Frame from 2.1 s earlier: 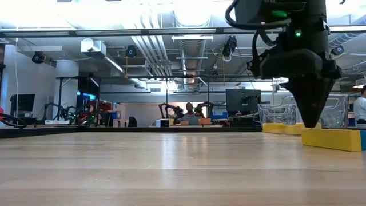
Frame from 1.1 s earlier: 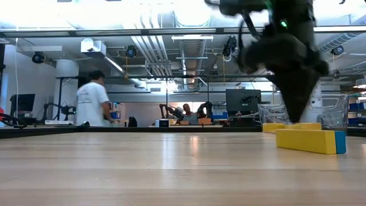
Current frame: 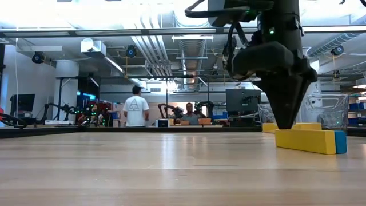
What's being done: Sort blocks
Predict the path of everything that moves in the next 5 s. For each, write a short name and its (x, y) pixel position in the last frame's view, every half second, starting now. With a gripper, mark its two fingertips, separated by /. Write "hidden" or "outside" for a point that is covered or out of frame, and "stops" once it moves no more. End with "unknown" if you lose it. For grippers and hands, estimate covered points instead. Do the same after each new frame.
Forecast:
yellow block: (306, 141) (286, 143) (277, 143) (277, 143) (261, 88) (269, 74) (283, 74) (296, 121) (299, 130) stops
yellow block: (308, 128) (308, 128) (308, 128) (308, 128) (308, 128) (308, 128) (308, 128) (314, 129) stops
right gripper: (284, 129)/(286, 129) (272, 113)/(271, 112) (278, 112)/(267, 117) (285, 143)/(272, 140) (269, 94)/(260, 92) (272, 79)/(269, 79) (281, 78)/(284, 77) (284, 62)/(278, 58) outside outside outside

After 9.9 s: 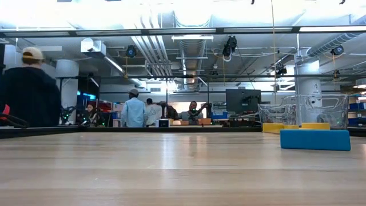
blue block: (315, 140) (315, 140) (315, 140) (315, 140) (315, 140) (315, 140) (315, 140) (313, 136) (304, 123) hidden hidden
right gripper: outside outside outside outside (240, 21)/(238, 20) (264, 73)/(257, 74) (305, 123)/(294, 126) (302, 142)/(294, 139) (290, 128)/(285, 126) outside outside

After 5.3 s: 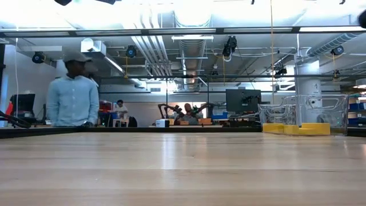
left gripper: (114, 2)/(120, 0) (117, 5)/(121, 0) (116, 3)/(123, 0) outside outside outside outside outside (96, 20)/(95, 6) (99, 36)/(95, 24) (101, 53)/(95, 41)

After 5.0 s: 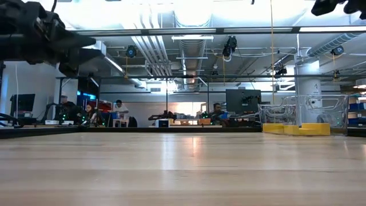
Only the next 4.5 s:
left gripper: (101, 53)/(95, 41) (103, 55)/(96, 47) (104, 57)/(96, 50) (104, 58)/(103, 55) (96, 53)/(94, 50) (98, 49)/(97, 46) stops

